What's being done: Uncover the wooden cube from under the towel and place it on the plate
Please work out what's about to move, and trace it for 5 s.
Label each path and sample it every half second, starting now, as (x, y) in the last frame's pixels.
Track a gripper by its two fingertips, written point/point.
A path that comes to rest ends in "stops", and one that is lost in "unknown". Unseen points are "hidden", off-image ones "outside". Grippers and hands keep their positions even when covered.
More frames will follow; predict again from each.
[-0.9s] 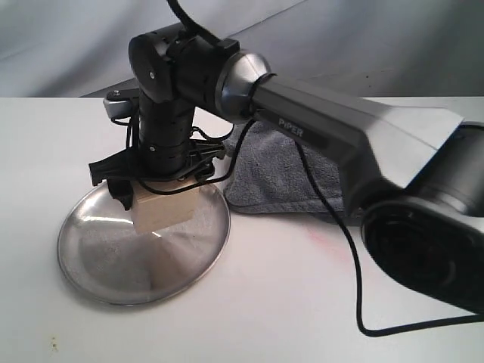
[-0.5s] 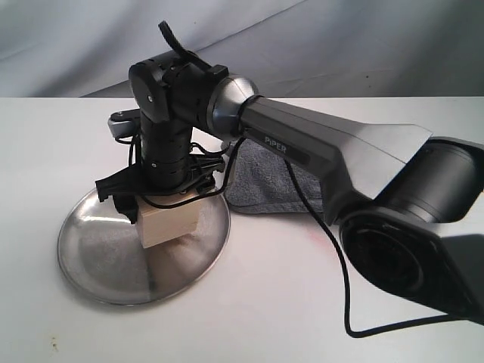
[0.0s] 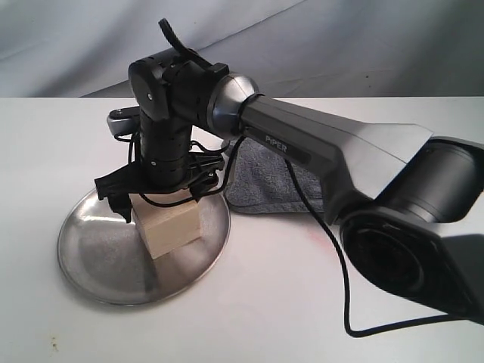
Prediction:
robot's right gripper: (128, 218)/(189, 202) (114, 190)/(183, 176) (171, 173)/(171, 172) (263, 200)/(263, 200) (308, 200)/(308, 200) (399, 211)/(399, 211) (472, 223)/(472, 223) outside outside outside outside

